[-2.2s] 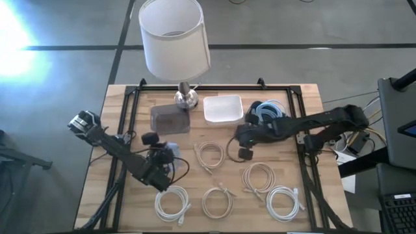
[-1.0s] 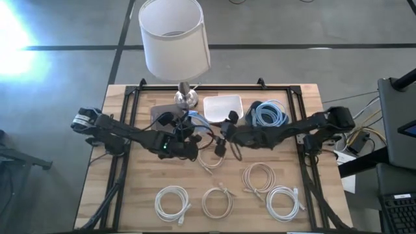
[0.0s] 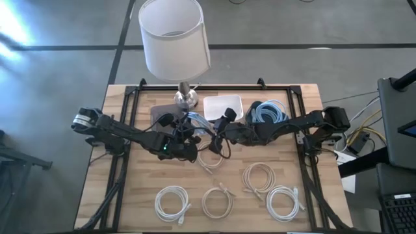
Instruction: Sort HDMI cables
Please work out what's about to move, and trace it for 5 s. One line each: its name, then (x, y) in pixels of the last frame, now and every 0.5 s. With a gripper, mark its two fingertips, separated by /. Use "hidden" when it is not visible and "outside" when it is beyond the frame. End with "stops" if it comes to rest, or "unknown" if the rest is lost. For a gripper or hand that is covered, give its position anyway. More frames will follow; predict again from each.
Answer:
light blue coiled cable: (200, 123) (199, 122) (205, 119) (211, 116) (221, 113) (244, 115) (262, 117) (264, 117) (266, 117) stops
robot's left gripper: (188, 113)/(190, 115) (187, 112)/(189, 114) (191, 113)/(193, 115) (194, 117)/(196, 119) (194, 117)/(198, 122) (194, 116)/(197, 120) (193, 111)/(196, 115) (193, 111)/(196, 115) (193, 111)/(196, 115) (201, 123)/(203, 128) (205, 135)/(207, 141)
robot's right gripper: (205, 130)/(209, 123) (205, 133)/(208, 126) (204, 129)/(207, 122) (210, 126)/(210, 125) (229, 114)/(230, 113) (261, 116)/(262, 115) (265, 124)/(266, 123) (267, 123)/(270, 121) (278, 120)/(283, 117) (260, 115)/(264, 112) (243, 129)/(246, 125)

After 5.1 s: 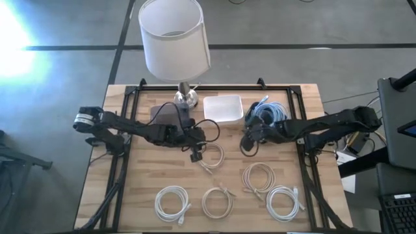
beige coiled cable: (210, 156) (211, 156) (211, 156) (212, 156) (195, 134) (182, 120) (174, 115) (167, 110) (165, 111) (168, 112) (170, 116)
robot's left gripper: (205, 137)/(206, 143) (208, 142)/(209, 146) (207, 142)/(209, 148) (209, 142)/(210, 143) (204, 123)/(205, 124) (170, 105)/(170, 105) (159, 101)/(160, 101) (156, 103)/(157, 104) (153, 102)/(157, 104) (159, 99)/(164, 102) (160, 103)/(165, 106)
robot's right gripper: (242, 130)/(245, 126) (235, 130)/(238, 124) stops

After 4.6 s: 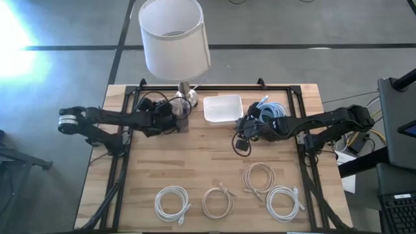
beige coiled cable: (218, 202) (218, 202) (218, 202) (218, 202) (218, 202) (217, 203) (215, 204) (217, 197) (221, 186) (224, 175) (221, 165)
robot's left gripper: (161, 102)/(166, 105) (161, 102)/(166, 105) (180, 104)/(183, 108) (192, 102)/(195, 106) (192, 102)/(195, 106) (194, 98)/(197, 102) (195, 94)/(199, 99) (196, 93)/(199, 98) (195, 94)/(199, 99) (195, 96)/(198, 100) (198, 109)/(201, 114)
robot's right gripper: (233, 128)/(235, 123) (232, 132)/(234, 128) (231, 144)/(233, 140) (226, 165)/(228, 160) (227, 185)/(230, 179) (226, 191)/(229, 185) (225, 197)/(227, 190) (230, 179)/(232, 174) (229, 172)/(231, 167) (230, 170)/(231, 167) (229, 166)/(229, 164)

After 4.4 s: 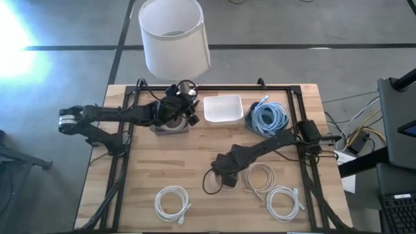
beige coiled cable: (224, 177) (222, 167) (219, 157) (216, 147) (214, 147) (212, 147) (210, 147) (208, 146) (208, 139) (197, 132) (183, 125)
robot's left gripper: (195, 96)/(198, 100) (196, 103)/(199, 107) (198, 132)/(200, 137) (202, 139)/(202, 143) (202, 140)/(202, 144) (202, 140)/(202, 144) (203, 141)/(202, 148) (203, 137)/(203, 142) (202, 133)/(202, 135) (195, 125)/(195, 127) (168, 115)/(169, 117)
robot's right gripper: (230, 171)/(231, 167) (230, 167)/(230, 166) (225, 144)/(225, 142) (221, 137)/(222, 135) (215, 135)/(215, 133) (215, 135)/(216, 133) (214, 135)/(215, 133) (211, 135)/(211, 133) (210, 138)/(212, 133) (212, 138)/(214, 132) (213, 143)/(215, 137)

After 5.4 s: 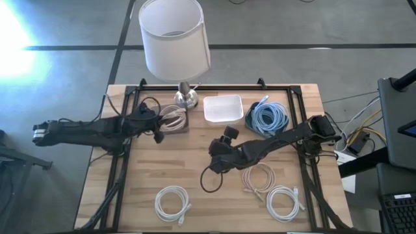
robot's left gripper: (166, 116)/(167, 118) (170, 120)/(171, 122) (169, 118)/(172, 121) (168, 114)/(170, 118) (177, 140)/(177, 142) (179, 141)/(179, 141) (178, 130)/(178, 130) (179, 129)/(180, 134) (179, 131)/(181, 137) (181, 129)/(182, 131) (178, 120)/(178, 121)

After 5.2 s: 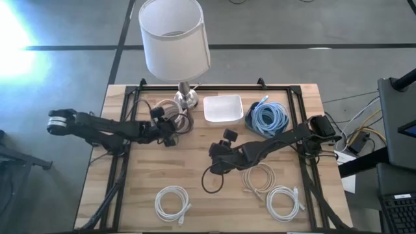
beige coiled cable: (259, 179) (259, 179) (259, 179) (259, 179) (251, 181) (245, 183) (242, 183) (237, 175) (231, 159) (225, 142) (222, 139)
robot's left gripper: (174, 121)/(175, 123) (177, 124)/(179, 129) (184, 120)/(185, 125) (181, 122)/(183, 128) (183, 125)/(184, 130) (188, 121)/(189, 127) (188, 121)/(189, 127) (192, 121)/(193, 127) (197, 141)/(197, 146) (198, 148)/(199, 152) (208, 154)/(207, 158)
robot's right gripper: (212, 148)/(214, 145) (212, 148)/(214, 144) (218, 158)/(221, 152) (247, 179)/(251, 174) (240, 188)/(243, 184) (231, 187)/(235, 183) (228, 189)/(232, 185) (227, 183)/(227, 182) (213, 161)/(213, 161) (219, 150)/(219, 150) (216, 151)/(217, 150)

